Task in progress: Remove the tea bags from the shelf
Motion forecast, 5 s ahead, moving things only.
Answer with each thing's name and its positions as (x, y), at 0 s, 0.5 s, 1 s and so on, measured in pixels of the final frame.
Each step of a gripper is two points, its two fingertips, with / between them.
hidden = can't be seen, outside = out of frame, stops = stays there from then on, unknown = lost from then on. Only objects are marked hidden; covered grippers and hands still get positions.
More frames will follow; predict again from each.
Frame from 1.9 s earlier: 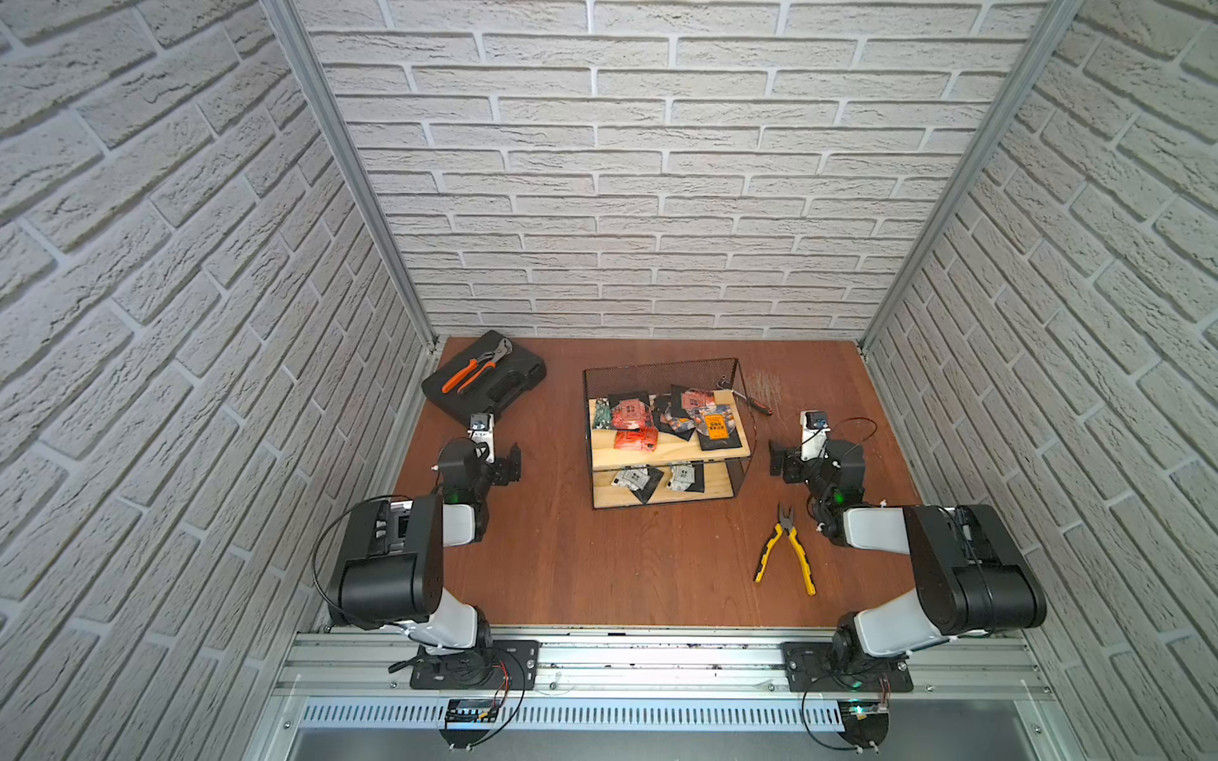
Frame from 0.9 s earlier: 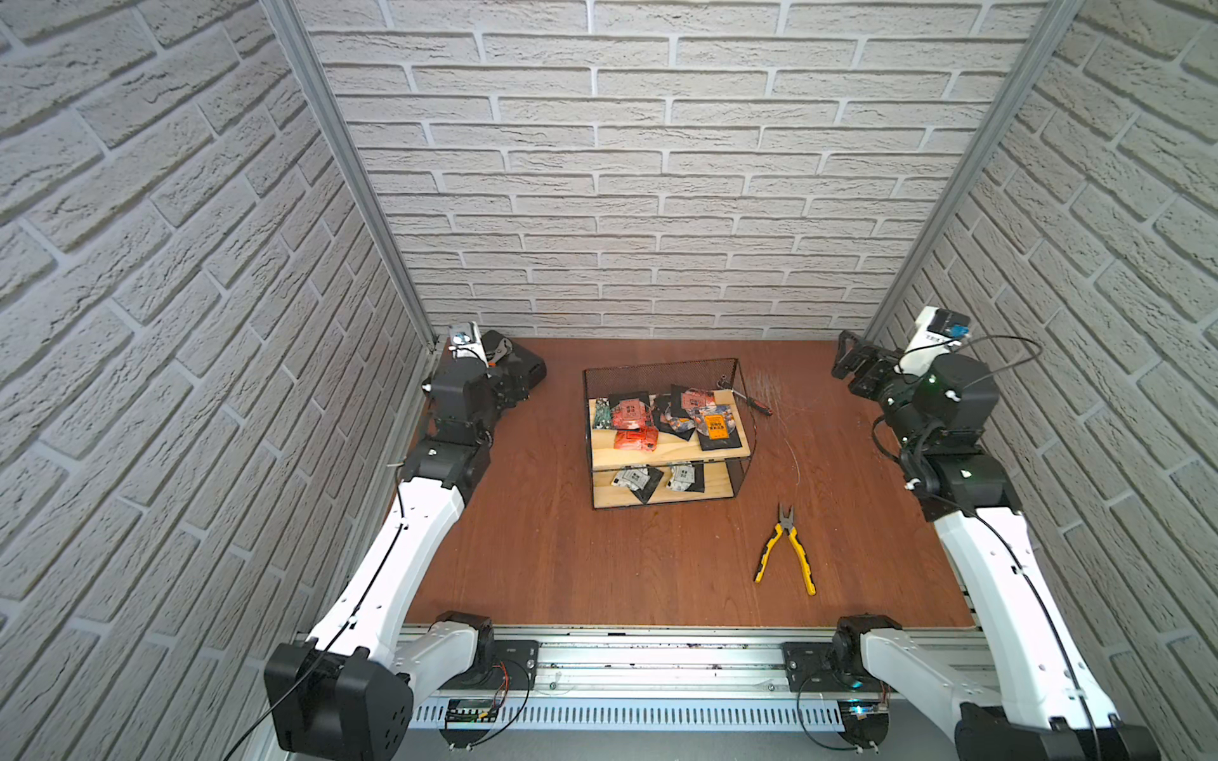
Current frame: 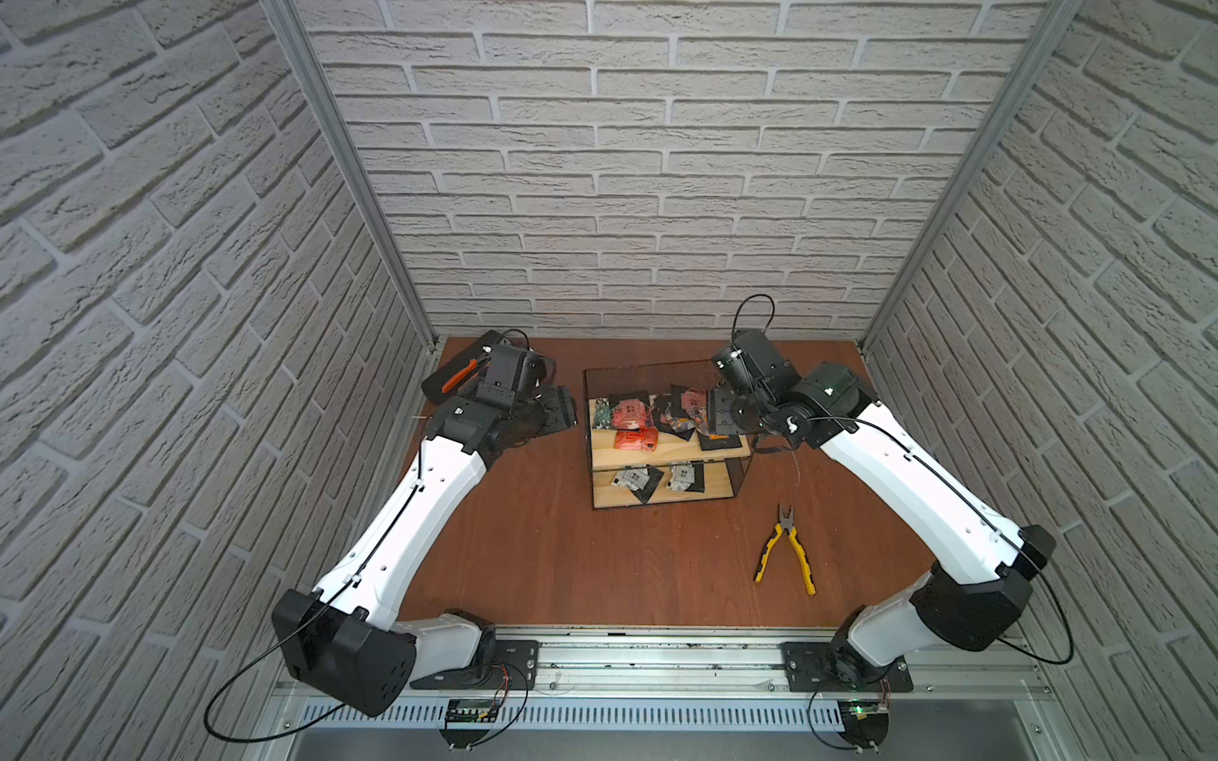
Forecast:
black tea bag with orange label: (716, 428) (716, 428) (716, 428) (716, 428) (716, 428) (718, 427) (721, 426) hidden hidden (790, 495) (785, 492)
right gripper: (714, 400)/(714, 426) (702, 401)/(704, 428) (695, 407)/(698, 432) (698, 409)/(702, 432) (700, 409)/(704, 430) (703, 415)/(706, 428) (706, 420)/(708, 426) (744, 414)/(746, 419) (782, 407)/(784, 412) (785, 469)/(787, 475) (784, 467)/(783, 477)

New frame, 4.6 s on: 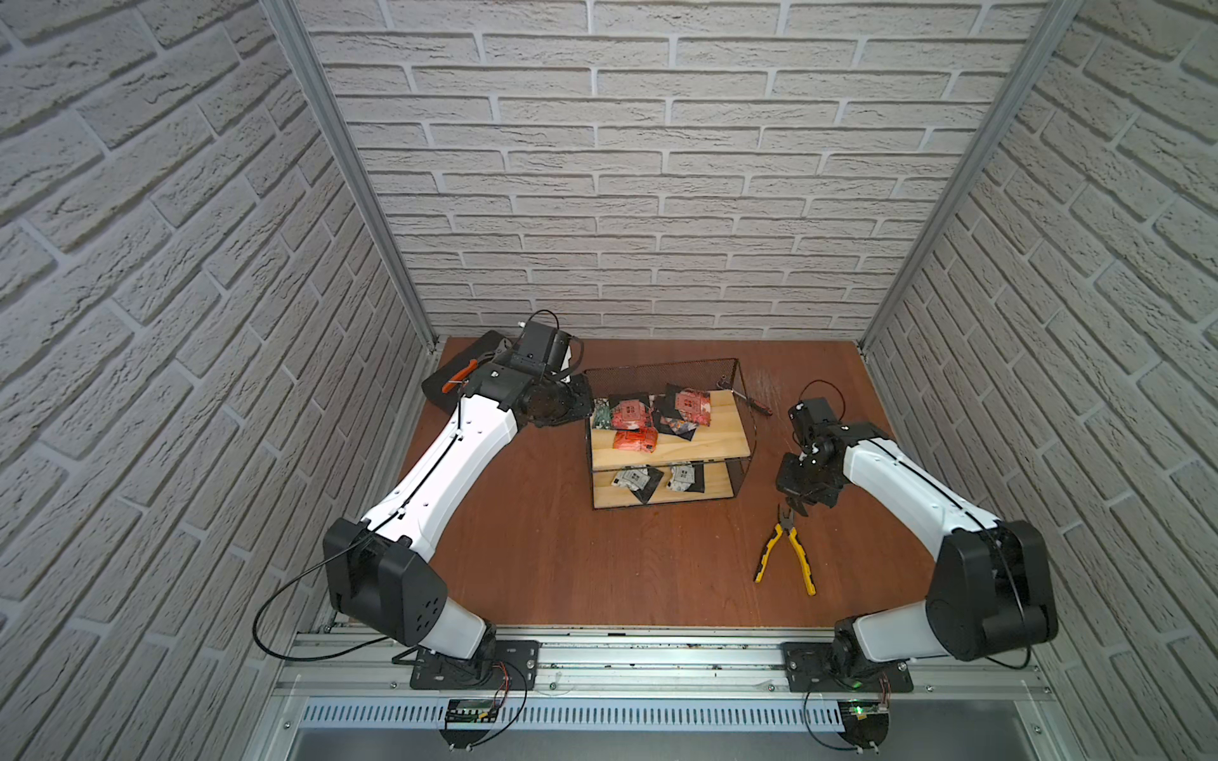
right gripper: (784, 485)/(786, 491) (783, 462)/(783, 473) (783, 439)/(780, 456) (755, 422)/(754, 442) (711, 410)/(713, 429) (666, 398)/(672, 417) (670, 400)/(674, 413) (675, 403)/(677, 410) (681, 398)/(683, 404) (711, 390)/(713, 395) (777, 379)/(779, 385)

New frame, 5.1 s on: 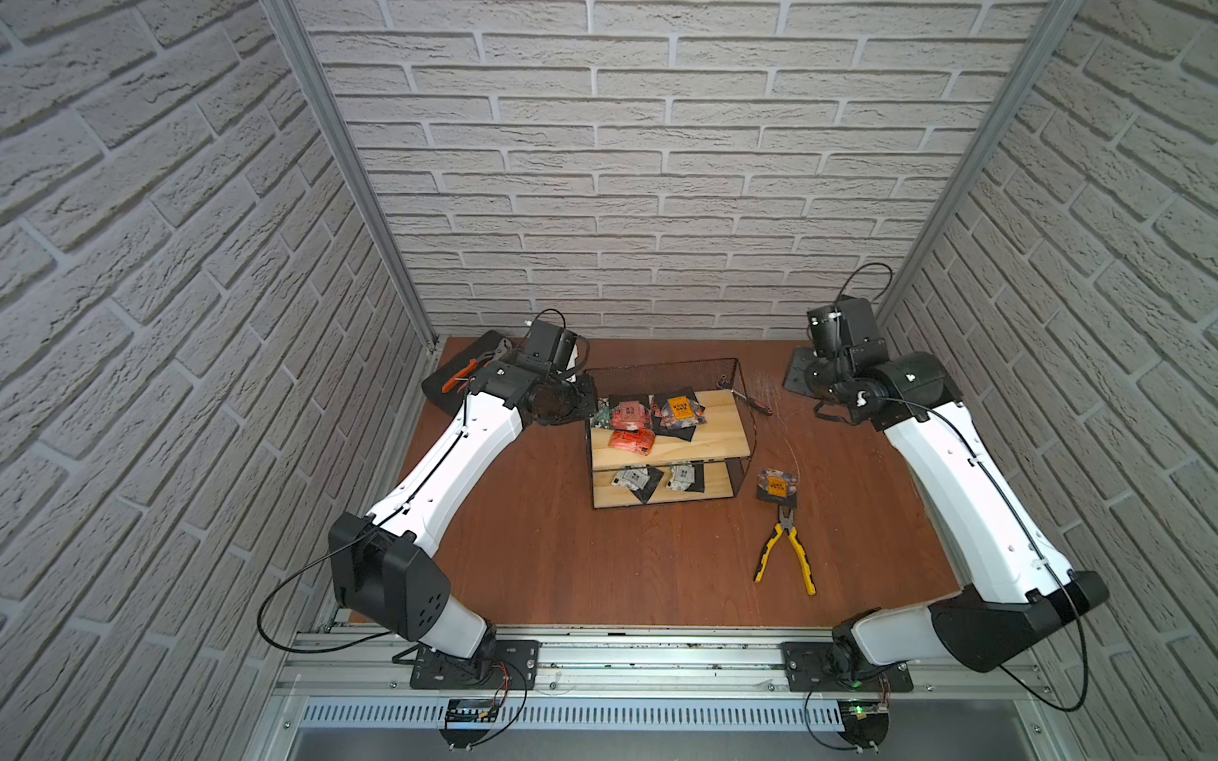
right gripper: (790, 377)/(792, 382) (784, 422)/(787, 428) (778, 468)/(782, 474) (780, 427)/(777, 444) (785, 397)/(781, 418) (711, 387)/(712, 411) (669, 393)/(673, 417) (657, 401)/(662, 420) (660, 407)/(664, 419) (662, 411)/(664, 417) (673, 400)/(675, 406)

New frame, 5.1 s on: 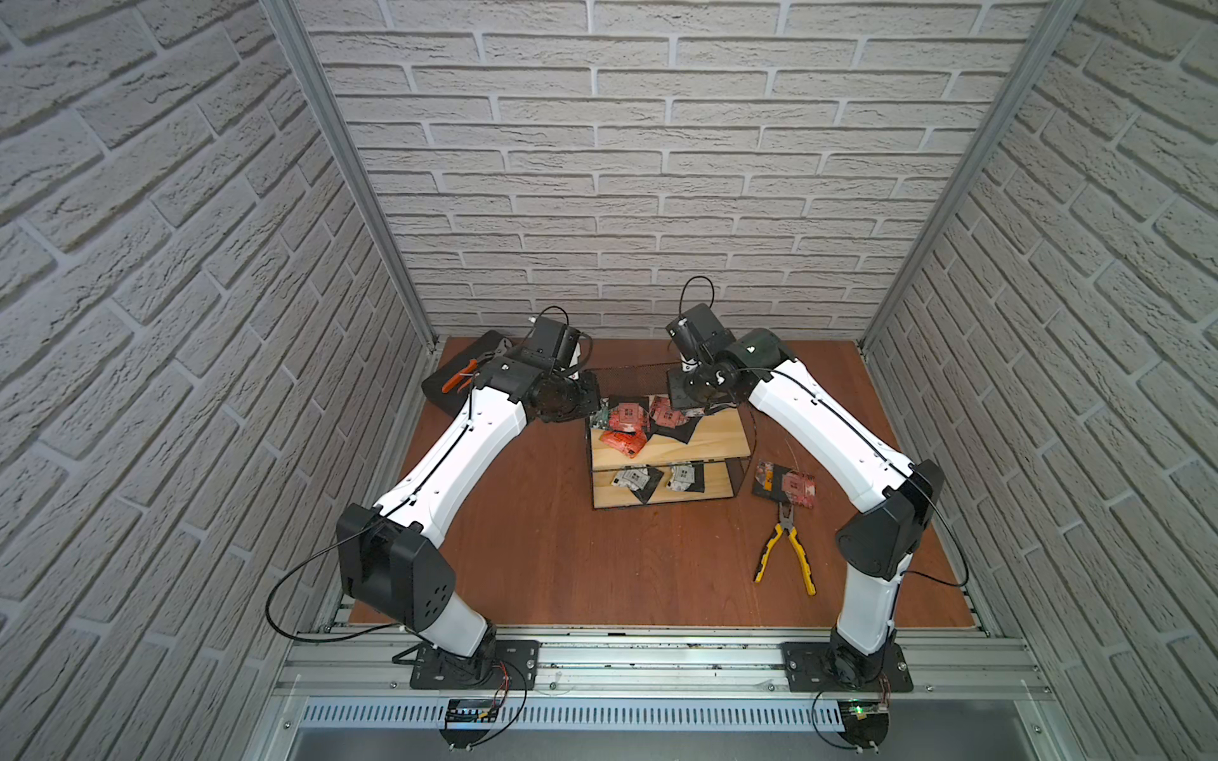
black tea bag with orange label: (698, 400) hidden (801, 464) (794, 470) (788, 476) stops
right gripper: (676, 398)/(678, 403) (735, 380)/(737, 386) (773, 432)/(775, 438) (780, 457)/(782, 462) (776, 455)/(776, 472) (797, 398)/(794, 417) (695, 388)/(697, 413) (647, 400)/(655, 422) (649, 405)/(657, 426) (657, 411)/(660, 424) (658, 413)/(660, 420)

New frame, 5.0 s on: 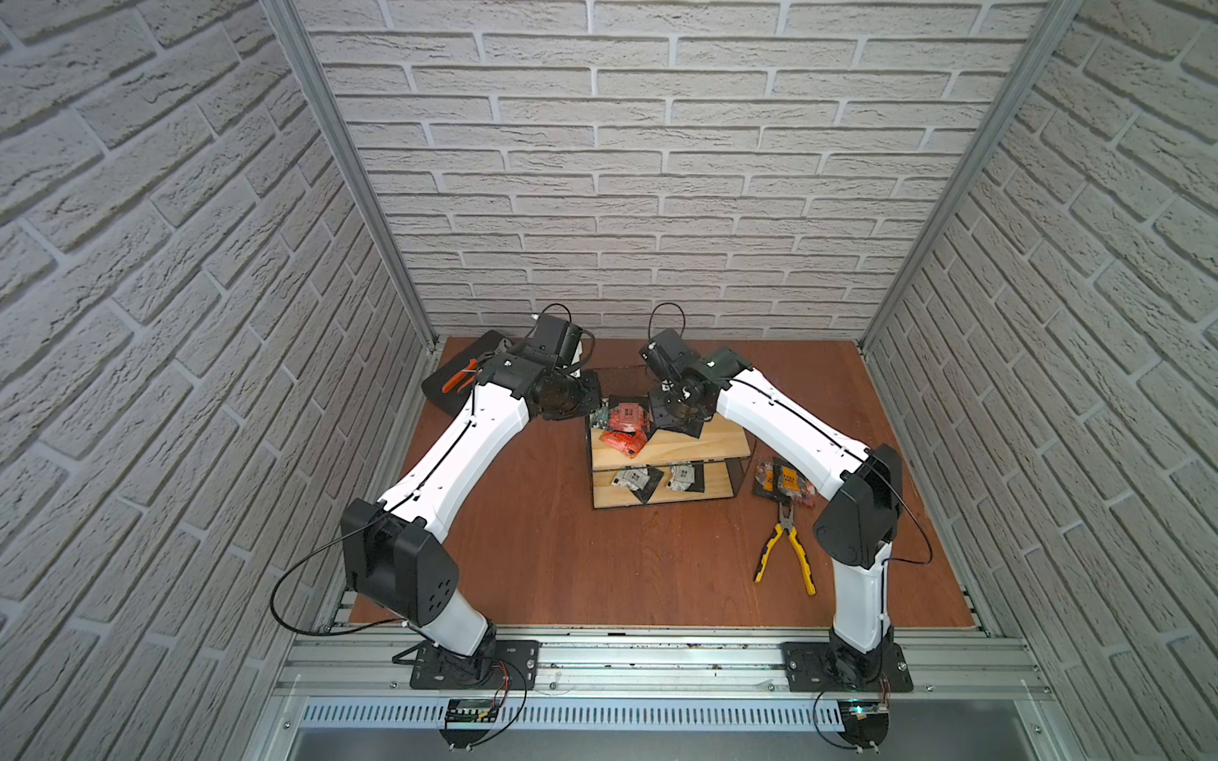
black tea bag with red label: (674, 413) (675, 411) (676, 411) (676, 411) (676, 411) (676, 409) hidden hidden hidden (786, 483) (765, 489)
right gripper: (658, 413)/(660, 420) (660, 407)/(664, 419) (658, 403)/(663, 419) (655, 400)/(661, 419) (660, 405)/(664, 419) (660, 408)/(663, 415) (670, 398)/(672, 403) (683, 383)/(685, 389) (782, 396)/(784, 401) (773, 468)/(775, 474) (765, 464)/(765, 479)

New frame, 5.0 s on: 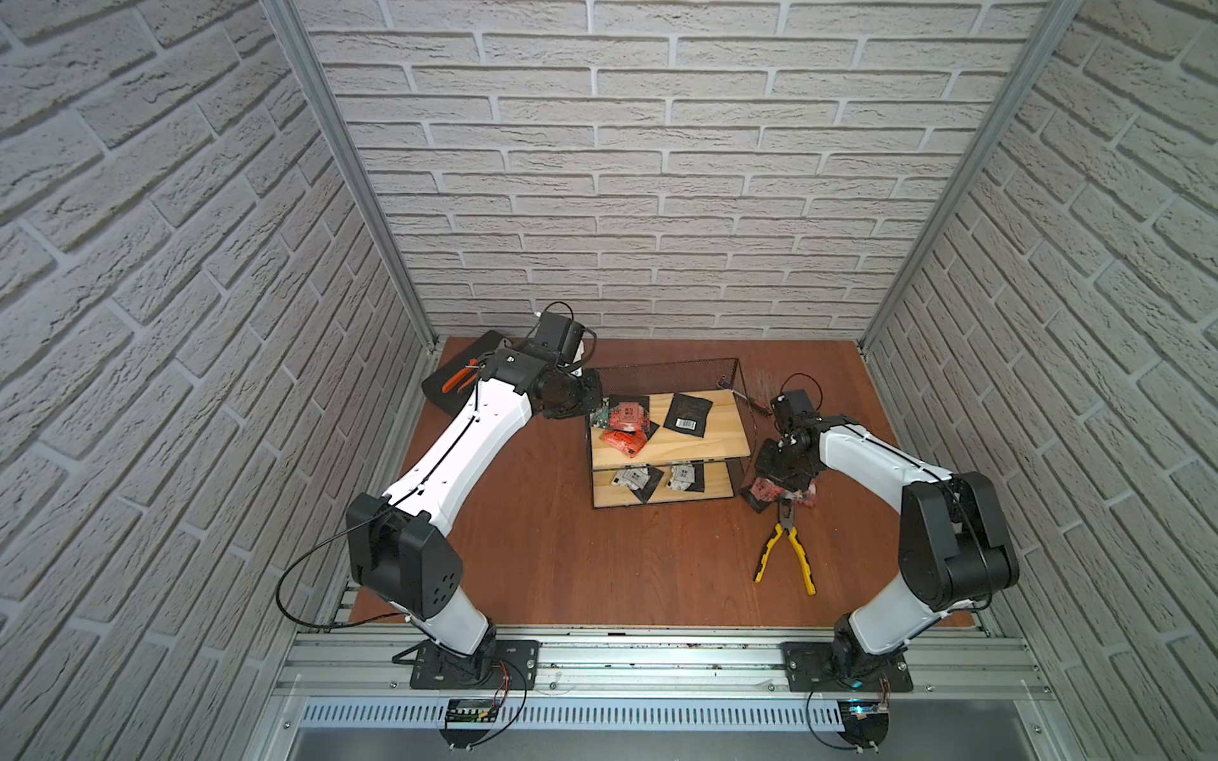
black tea bag with barcode: (687, 415) (687, 415) (687, 415) (687, 415) (687, 415) (691, 410) (693, 407) (735, 384) (801, 421) (783, 469) (769, 498)
right gripper: (765, 464)/(765, 479) (784, 419)/(778, 438) (704, 380)/(704, 405) (668, 400)/(672, 422) (675, 401)/(679, 417) (681, 405)/(683, 410) (681, 402)/(683, 407) (719, 382)/(721, 388) (789, 414)/(791, 420) (775, 458)/(777, 464) (763, 483)/(765, 493)

